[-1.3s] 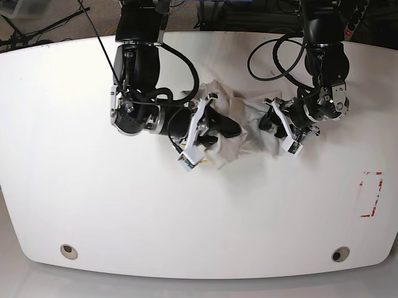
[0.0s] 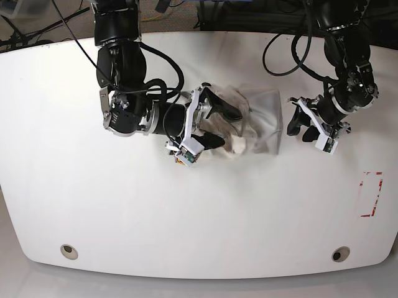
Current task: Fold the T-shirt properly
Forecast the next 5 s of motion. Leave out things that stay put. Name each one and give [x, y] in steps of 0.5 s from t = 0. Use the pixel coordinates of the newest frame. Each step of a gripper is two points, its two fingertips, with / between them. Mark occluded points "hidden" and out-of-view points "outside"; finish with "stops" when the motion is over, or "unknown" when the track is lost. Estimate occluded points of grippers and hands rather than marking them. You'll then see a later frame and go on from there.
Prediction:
white T-shirt with yellow print: [229, 123] [230, 123] [231, 123] [231, 123] [233, 130] [235, 136] [233, 138] [233, 138] [233, 138] [241, 136] [252, 130]
robot's left gripper: [302, 144]/[289, 139] [315, 139]/[302, 133] [321, 134]/[308, 129] [300, 125]/[289, 120] [282, 125]/[270, 121] [283, 128]/[271, 123] [304, 141]/[291, 136] [319, 138]/[306, 133] [306, 127]/[294, 123] [306, 126]/[294, 121] [326, 138]/[314, 134]
robot's right gripper: [239, 120]/[223, 141] [203, 136]/[185, 154] [203, 126]/[184, 144] [209, 132]/[208, 133] [235, 152]/[234, 153] [251, 145]/[234, 162] [226, 104]/[208, 123] [228, 102]/[211, 118] [231, 120]/[228, 122] [271, 110]/[269, 113] [283, 95]/[271, 115]

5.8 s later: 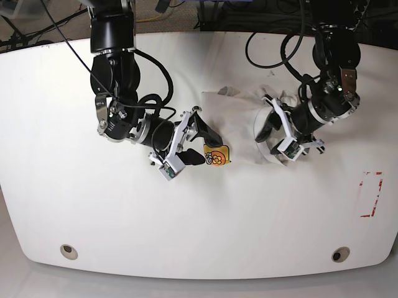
white T-shirt with yellow print: [251, 127] [251, 127] [263, 132] [271, 134] [270, 134] [269, 134] [270, 137] stops
robot's left gripper: [273, 155]/[261, 145] [255, 141]/[243, 130] [283, 141]/[272, 133] [307, 159]/[294, 150] [266, 128]/[254, 119] [280, 122]/[269, 113] [286, 130]/[274, 118] [278, 122]/[267, 111] [278, 120]/[267, 112] [279, 115]/[267, 107] [299, 159]/[274, 147]
robot's right gripper: [219, 147]/[203, 161] [222, 158]/[215, 163] [202, 152]/[195, 157] [211, 154]/[203, 161] [236, 139]/[229, 146] [208, 125]/[200, 130] [218, 132]/[210, 139] [251, 159]/[244, 166] [253, 145]/[247, 151] [222, 163]/[215, 166] [187, 171]/[179, 176]

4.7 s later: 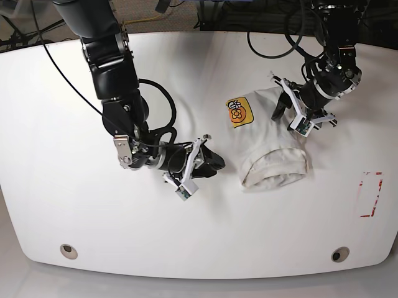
white T-shirt with yellow print: [269, 139] [271, 138] [276, 145] [295, 147] [364, 127] [397, 103] stops
robot's left gripper: [286, 130]/[273, 121] [296, 167]/[268, 162] [279, 150]/[252, 150] [292, 150]/[267, 145] [370, 131]/[348, 122] outside/[391, 104] [382, 161]/[359, 153] [341, 152]/[313, 145] [328, 78]/[299, 71] [320, 7]/outside outside
robot's right gripper: [219, 168]/[212, 174] [185, 167]/[177, 172] [185, 163]/[178, 168] [185, 163]/[177, 168] [185, 164]/[177, 168] [188, 158]/[180, 164] [165, 163]/[156, 168] [122, 134]/[112, 136] [113, 73]/[103, 75] outside outside

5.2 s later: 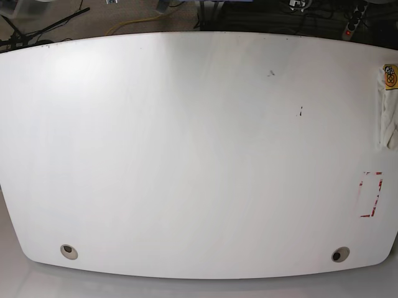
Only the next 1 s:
robot's left gripper: outside [293, 1]/outside [296, 7]/[275, 6]
robot's right gripper: outside outside [145, 6]/[138, 5]

